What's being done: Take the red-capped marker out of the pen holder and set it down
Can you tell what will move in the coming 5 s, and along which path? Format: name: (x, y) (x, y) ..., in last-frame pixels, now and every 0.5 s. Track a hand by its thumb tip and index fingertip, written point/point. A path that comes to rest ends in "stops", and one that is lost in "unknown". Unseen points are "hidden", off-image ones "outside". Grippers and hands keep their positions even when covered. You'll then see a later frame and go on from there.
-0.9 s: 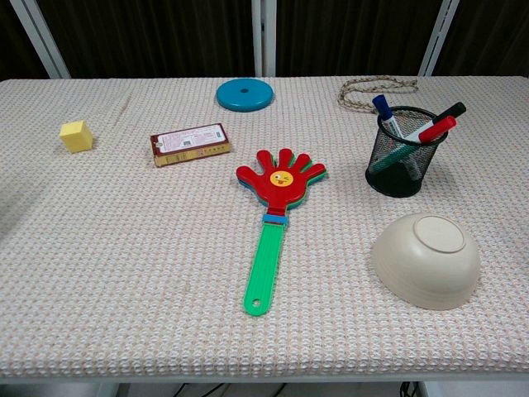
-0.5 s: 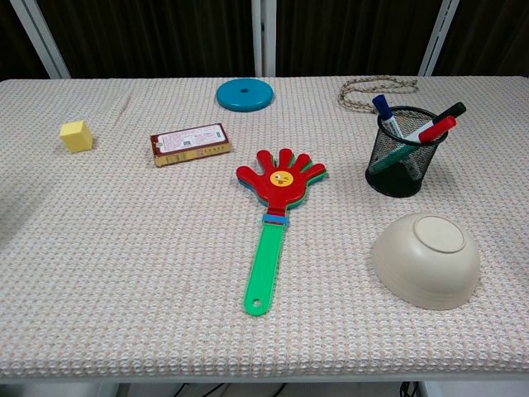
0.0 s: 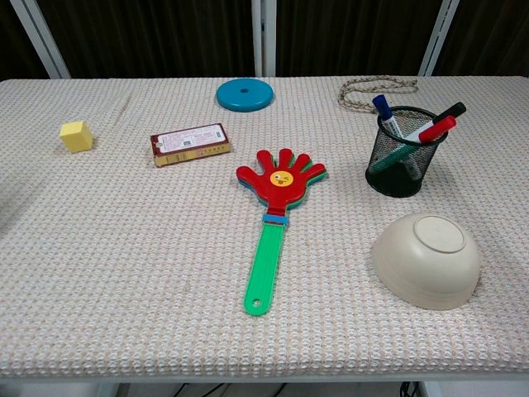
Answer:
red-capped teal marker: (413, 145) (413, 145) (413, 145) (413, 145) (413, 145) (416, 144) (432, 100) (493, 101) (509, 148) (483, 219) (489, 220)
black and silver robot hand: outside (496, 139)/(461, 45) (455, 148)/(427, 90) (443, 142)/(430, 110) (441, 139)/(436, 121) (442, 136)/(439, 121) (461, 93)/(459, 74) outside outside (526, 157)/(512, 87) outside

